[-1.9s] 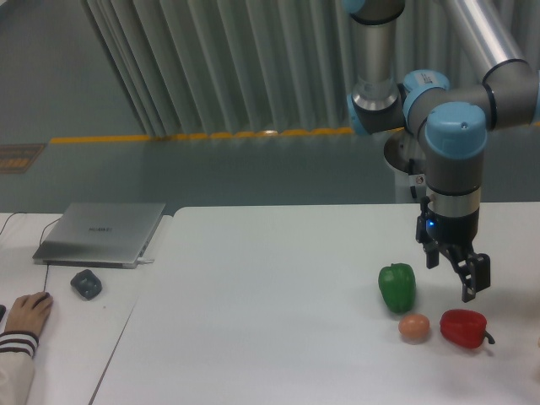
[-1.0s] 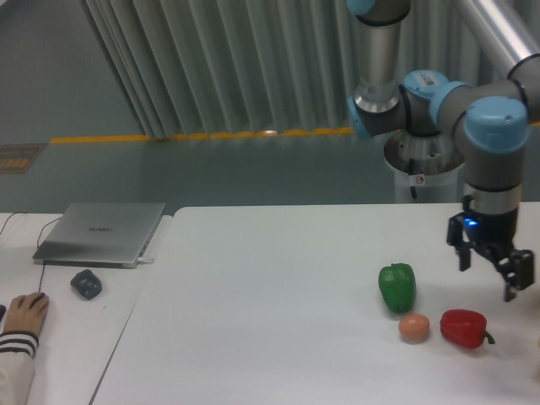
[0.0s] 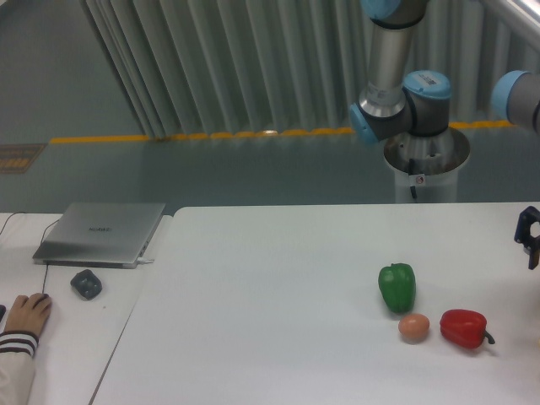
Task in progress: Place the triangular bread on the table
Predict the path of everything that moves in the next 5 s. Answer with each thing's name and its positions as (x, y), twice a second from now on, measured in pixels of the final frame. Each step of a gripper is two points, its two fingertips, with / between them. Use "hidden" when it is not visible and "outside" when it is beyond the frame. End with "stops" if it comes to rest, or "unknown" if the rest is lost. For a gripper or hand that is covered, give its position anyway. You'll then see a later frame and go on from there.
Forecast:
gripper: outside/(537, 267) outside outside outside outside outside outside outside outside outside outside

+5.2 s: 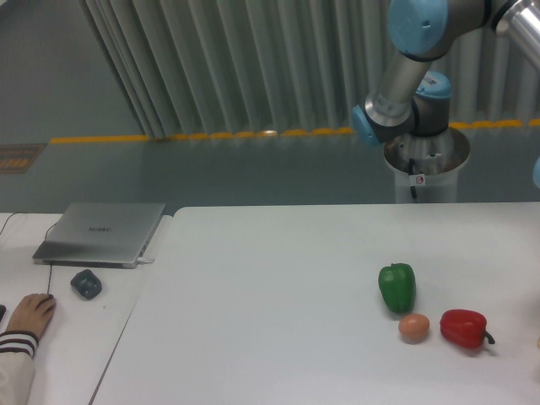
triangular bread: hidden hidden hidden hidden (524, 314) (483, 326) (446, 340) (436, 349) (426, 361) (416, 375) (408, 388)
gripper: outside outside outside outside outside/(517, 301) (507, 325)/(477, 317) (455, 337)/(428, 329) (448, 349)/(421, 342) (454, 360)/(427, 355) (448, 368)/(419, 362) (464, 364)/(410, 355)

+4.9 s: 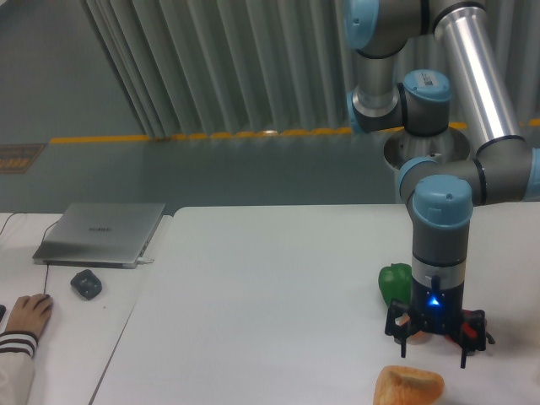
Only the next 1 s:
gripper: (464, 364)/(410, 355) (475, 353)/(424, 337) (485, 335)/(438, 314)

